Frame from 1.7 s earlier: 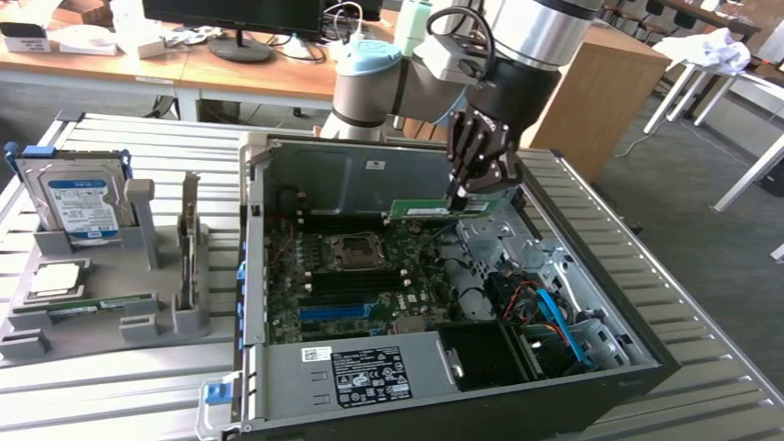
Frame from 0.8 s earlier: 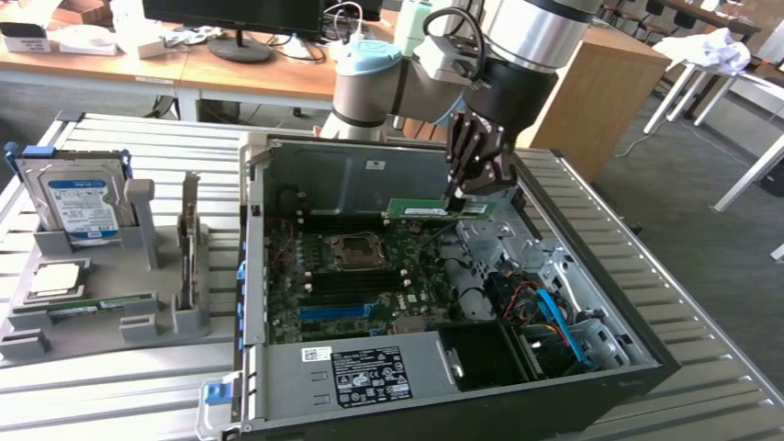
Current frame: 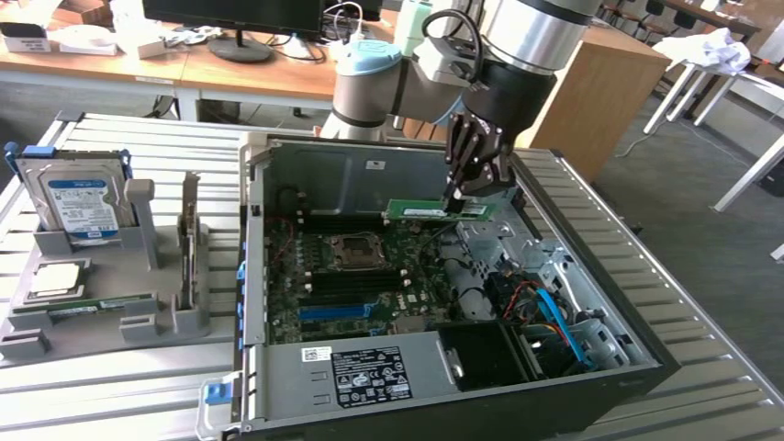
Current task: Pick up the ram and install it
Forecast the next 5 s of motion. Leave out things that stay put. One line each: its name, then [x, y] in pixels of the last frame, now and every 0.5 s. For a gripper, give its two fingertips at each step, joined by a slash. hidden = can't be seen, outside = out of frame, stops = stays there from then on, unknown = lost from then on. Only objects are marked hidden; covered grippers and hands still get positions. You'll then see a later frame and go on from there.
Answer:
green RAM stick: [440, 209] [439, 210] [437, 210] [436, 211] [434, 211] [430, 212] [427, 213] [423, 214] [420, 214] [416, 215] [413, 215]
black robot gripper: [453, 212]/[451, 207] [452, 212]/[450, 207] [451, 213]/[448, 208] [450, 213]/[447, 208] [447, 214]/[445, 209] [444, 215]/[441, 210] [440, 215]/[438, 211] [437, 216]/[435, 211] [433, 217]/[431, 212] [430, 217]/[428, 212] [426, 218]/[425, 213]

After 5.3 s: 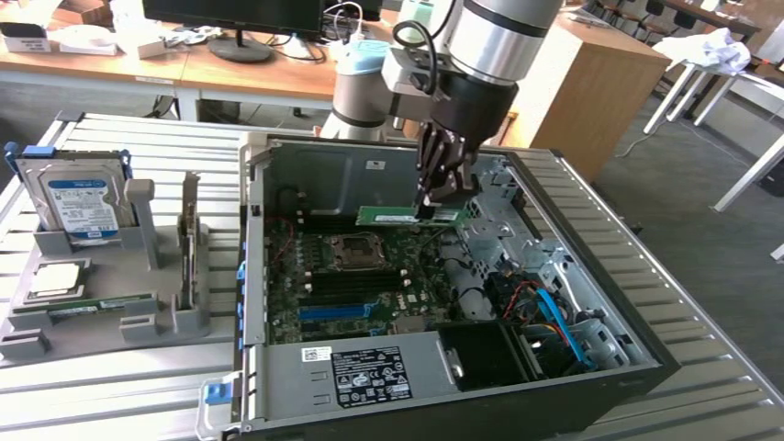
green RAM stick: [410, 216] [408, 215] [407, 215] [405, 214] [403, 214] [402, 213] [401, 213] [399, 212] [397, 212] stops
black robot gripper: [424, 218]/[423, 213] [422, 218]/[421, 213] [420, 217]/[419, 212] [418, 217]/[417, 212] [415, 216]/[414, 211] [413, 216]/[412, 211] [412, 216]/[410, 211] [410, 215]/[409, 210] [408, 214]/[407, 209] stops

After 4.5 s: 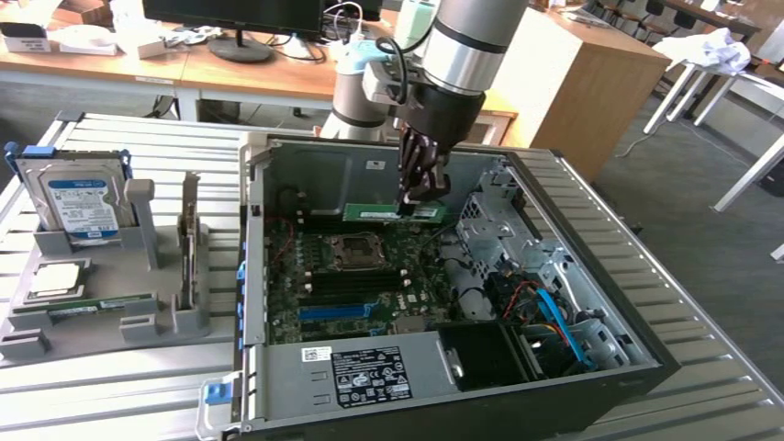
green RAM stick: [394, 213] [392, 213] [389, 214] [386, 214] [382, 215] [377, 220] [376, 225] [375, 231] [374, 238] [373, 246] [370, 253]
black robot gripper: [405, 214]/[404, 209] [403, 215]/[401, 210] [400, 216]/[398, 211] [397, 217]/[396, 212] [393, 217]/[392, 212] [388, 221]/[387, 217] [387, 226]/[386, 221] [386, 232]/[385, 227] [385, 239]/[384, 235] [384, 247]/[383, 242] [381, 255]/[380, 250]

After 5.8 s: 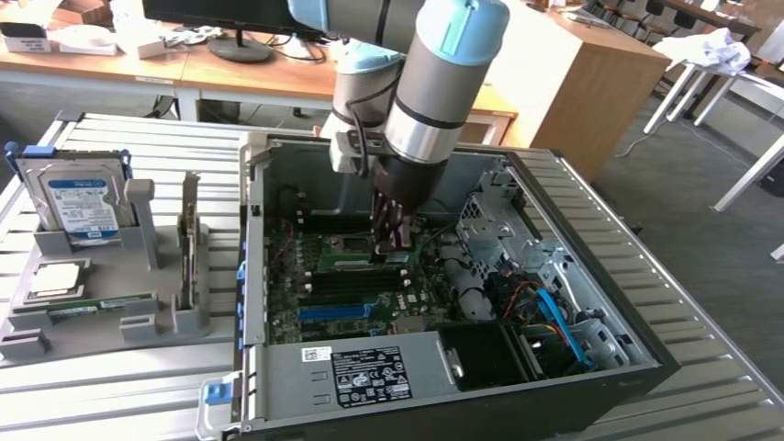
green RAM stick: [366, 261] [364, 265] [362, 268] [361, 270] [360, 272] [360, 273] [360, 274] stops
black robot gripper: [377, 262]/[376, 257] [376, 267]/[375, 262] [374, 270]/[373, 265] [373, 272]/[372, 267] [372, 274]/[371, 269] [371, 275]/[370, 271] stops

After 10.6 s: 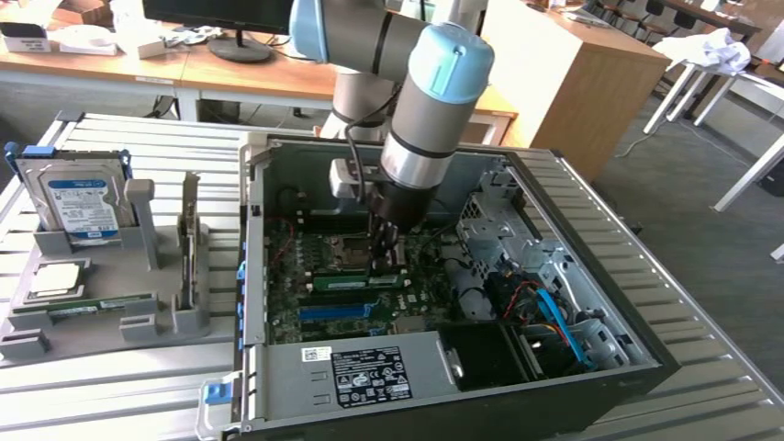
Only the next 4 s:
black robot gripper: [377, 277]/[376, 267] [389, 276]/[387, 266] [396, 273]/[394, 263] [403, 270]/[401, 260] [410, 267]/[408, 257] [416, 264]/[414, 254] [422, 260]/[420, 251] [428, 257]/[425, 248] [434, 254]/[431, 245]

